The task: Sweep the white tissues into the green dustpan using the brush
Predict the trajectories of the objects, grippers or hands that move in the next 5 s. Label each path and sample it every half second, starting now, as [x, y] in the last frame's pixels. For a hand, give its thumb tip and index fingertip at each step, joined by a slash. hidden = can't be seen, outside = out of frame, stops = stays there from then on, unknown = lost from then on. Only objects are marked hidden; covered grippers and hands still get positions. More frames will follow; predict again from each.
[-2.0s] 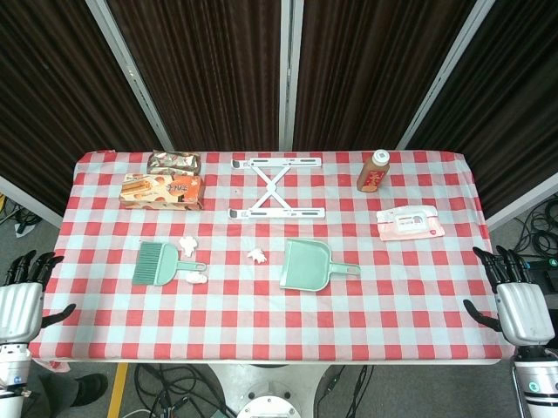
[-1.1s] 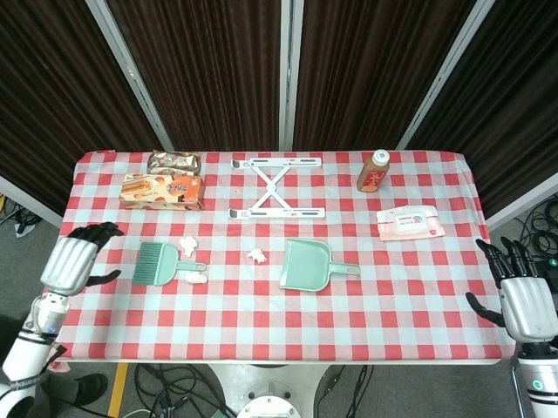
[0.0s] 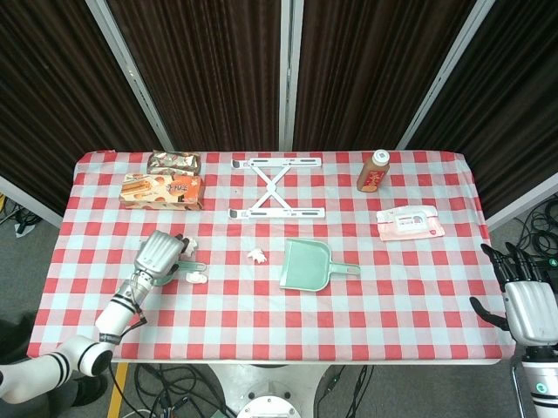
green hand brush: [164, 264] [164, 264] [164, 264] [164, 264] [164, 264] [164, 264] [162, 257] [154, 253] [154, 258] stops
left robot hand: [178, 266]/[186, 246] [180, 270]/[188, 249] [181, 273]/[190, 253] [184, 273]/[194, 257] [185, 273]/[194, 259] [185, 273]/[194, 259] [182, 258]/[184, 244] [170, 249]/[165, 237] [169, 256]/[165, 243] stops
right robot hand: [471, 298]/[481, 244] [473, 300]/[485, 246] [476, 299]/[488, 246] [478, 300]/[491, 246] [478, 300]/[492, 246] [478, 300]/[492, 247] [447, 299]/[445, 256] [382, 285]/[372, 256] [359, 278]/[350, 255] [351, 277]/[343, 258] [346, 275]/[339, 257]

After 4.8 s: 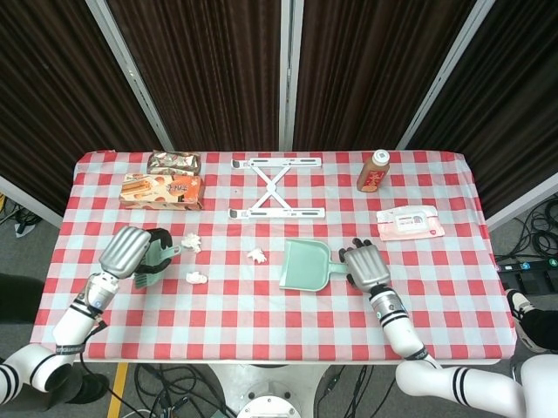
green hand brush: [153, 261] [153, 262] [161, 259] [176, 251] [195, 247] [227, 256] [231, 260] [199, 260] [203, 273] [224, 260] [256, 255]
green dustpan: [312, 266] [308, 263] [305, 263] [303, 264] [296, 263] [288, 263] [288, 262] [292, 262] [291, 261] [286, 264] [274, 264]
crumpled white tissue: [191, 242] [191, 242] [191, 242] [193, 244] [194, 245] hidden hidden [250, 258] [250, 258] [249, 258] [266, 267]
oval white tissue wad: [196, 278] [196, 278] [196, 278] [196, 278] [197, 280] [202, 284] [207, 286] [207, 286] [208, 286] hidden hidden
crumpled white tissue: [256, 255] [256, 255] [256, 255] [256, 255] [256, 255] [260, 256] [267, 258] [270, 259] [269, 259] [265, 261] [271, 263]
left robot hand: [170, 259]/[165, 247] [169, 259]/[164, 248] [176, 256]/[170, 245] [191, 247]/[185, 236] [211, 243]/[206, 231] [241, 253]/[239, 240] [243, 256]/[241, 243] [212, 254]/[207, 243] [214, 266]/[208, 255] [235, 251]/[229, 240] [265, 249]/[260, 239]
right robot hand: [348, 277]/[342, 259] [344, 271]/[336, 254] [341, 267]/[331, 250] [339, 267]/[327, 249] [331, 266]/[320, 249] [324, 267]/[313, 249] [324, 267]/[314, 249] [327, 266]/[316, 248] [326, 265]/[315, 246] [320, 266]/[310, 248] [312, 266]/[302, 249]

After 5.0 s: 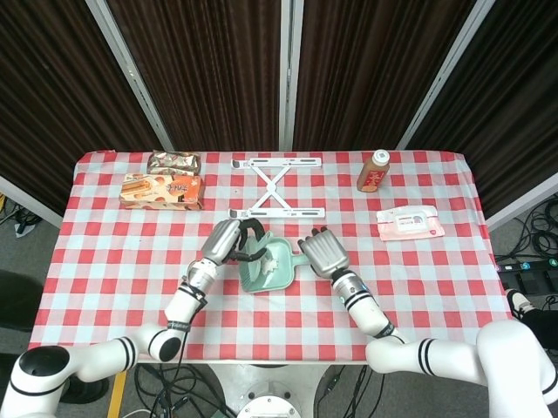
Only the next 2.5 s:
green hand brush: [256, 255] [261, 250] [243, 246] [203, 252] [199, 258] [199, 258]
green dustpan: [274, 264] [273, 264] [278, 263] [287, 262] stops
crumpled white tissue: [266, 267] [272, 273] [282, 275] [291, 273] stops
crumpled white tissue: [271, 263] [273, 262] [279, 260] [286, 258] stops
left robot hand: [265, 249]/[260, 239] [270, 245]/[264, 234] [254, 241]/[248, 230] [218, 246]/[214, 234] [209, 263]/[220, 228] [146, 249]/[145, 203]
right robot hand: [312, 266]/[302, 249] [309, 268]/[301, 252] [313, 267]/[307, 252] [325, 268]/[315, 241] [347, 266]/[330, 215] [408, 262]/[403, 210]

